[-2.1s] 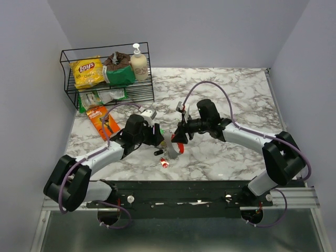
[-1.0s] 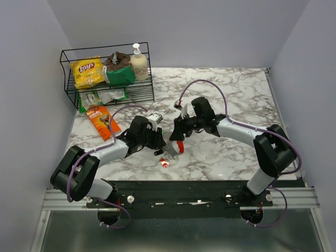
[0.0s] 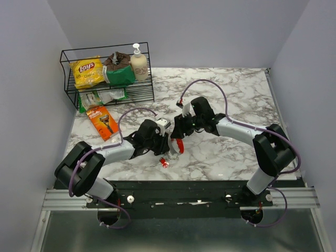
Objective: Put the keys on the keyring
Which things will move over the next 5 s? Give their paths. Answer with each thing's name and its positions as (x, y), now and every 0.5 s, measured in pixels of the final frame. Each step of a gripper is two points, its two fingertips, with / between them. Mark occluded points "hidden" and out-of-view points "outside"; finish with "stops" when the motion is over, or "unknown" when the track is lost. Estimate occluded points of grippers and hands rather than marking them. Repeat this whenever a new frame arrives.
robot's left gripper: (166, 147)/(169, 149) (167, 147)/(167, 147) (168, 144)/(168, 144) (167, 140)/(171, 143) (161, 141)/(165, 142) (164, 143)/(167, 144) (164, 144)/(167, 145) (163, 140)/(167, 142) stops

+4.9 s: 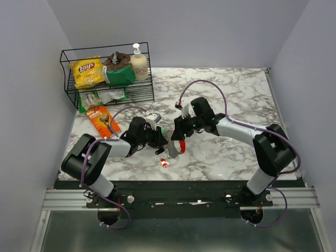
metal keyring holder with red handle: (175, 144) (176, 144) (176, 140) (175, 135) (175, 137) (174, 140) (174, 143) (173, 143) (174, 144) stops
robot's left gripper: (165, 140)/(168, 141) (167, 142)/(169, 142) (168, 139)/(168, 139) (168, 129)/(168, 129) (168, 134)/(168, 134) (169, 133)/(169, 133) (170, 131)/(170, 131) (170, 130)/(170, 130) (171, 137)/(171, 137) stops
robot's right gripper: (172, 138)/(177, 134) (172, 138)/(177, 134) (172, 137)/(176, 132) (173, 135)/(173, 127) (173, 131)/(173, 124) (172, 132)/(172, 128) (172, 134)/(171, 130) (172, 136)/(171, 129) (172, 134)/(171, 126) (172, 136)/(172, 129) (172, 135)/(172, 135)

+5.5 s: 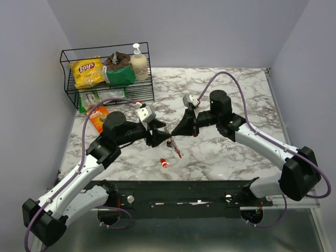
metal keyring holder with red handle: (174, 144) (173, 144) (175, 143) (174, 142) (169, 139) (152, 131) (140, 123) (139, 117) (138, 118) stops
robot's left gripper: (167, 125)/(172, 134) (165, 126)/(169, 132) (169, 127)/(172, 133) (172, 131)/(172, 131) (166, 130)/(166, 130) (147, 123)/(147, 123) (131, 117)/(131, 117) (130, 111)/(130, 111) stops
robot's right gripper: (172, 134)/(172, 134) (172, 132)/(172, 132) (172, 132)/(172, 132) (172, 131)/(172, 131) (173, 128)/(177, 115) (176, 136)/(184, 126) (166, 145)/(177, 141) (158, 148)/(170, 147) (157, 155)/(167, 157) (161, 158)/(165, 159) (162, 158)/(162, 158)

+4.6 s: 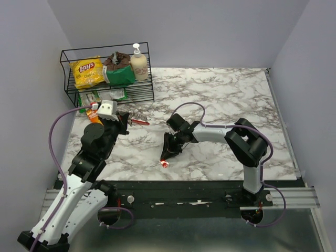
metal keyring holder with red handle: (138, 120) (138, 120) (140, 120) (141, 120) (141, 120) (141, 120) (142, 121) (142, 121) (144, 122) (155, 129) (174, 145)
key with red tag: (164, 163) (162, 163) (162, 161) (162, 161) (162, 161) (162, 161) (161, 161) (161, 161) (165, 152) (180, 131) (191, 126)
robot's left gripper: (128, 112)/(128, 112) (129, 112)/(129, 112) (131, 113)/(131, 113) (132, 112)/(132, 112) (133, 112)/(133, 112) (133, 113)/(133, 113) (133, 113)/(133, 113) (133, 113)/(133, 113) (134, 113)/(134, 113) (147, 119)/(147, 119) (169, 139)/(169, 139)
robot's right gripper: (161, 158)/(164, 159) (162, 158)/(162, 158) (160, 154)/(162, 154) (159, 154)/(163, 154) (158, 154)/(165, 155) (157, 155)/(162, 156) (158, 155)/(161, 155) (159, 156)/(160, 156) (162, 150)/(162, 150) (189, 125)/(189, 125) (193, 122)/(193, 122)

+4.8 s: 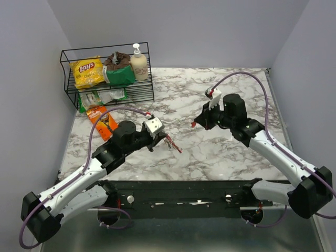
metal keyring holder with red handle: (172, 143) (176, 149) (179, 152) (179, 148) stops
key with red tag: (194, 124) (186, 131) (183, 138) (180, 142) stops
robot's left gripper: (166, 134)/(166, 134) (174, 142)/(174, 142) (177, 144)/(177, 144) (175, 139)/(175, 139) stops
robot's right gripper: (195, 119)/(195, 119) (187, 126)/(187, 126) (183, 133)/(183, 133) (180, 138)/(180, 138) stops

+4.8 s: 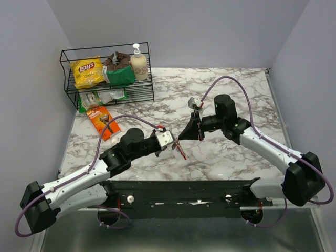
key with red tag: (178, 142) (178, 143) (177, 143) (177, 144) (177, 144) (178, 145) (180, 145) (180, 144) (179, 143) (183, 142) (185, 144)
robot's left gripper: (175, 140)/(175, 140) (175, 139)/(175, 139) (176, 139)/(176, 139) (176, 140)/(176, 140) (175, 141)/(175, 141) (177, 140)/(177, 140) (178, 140)/(178, 140) (178, 140)/(178, 140) (173, 133)/(176, 140) (173, 121)/(178, 134) (179, 130)/(181, 140)

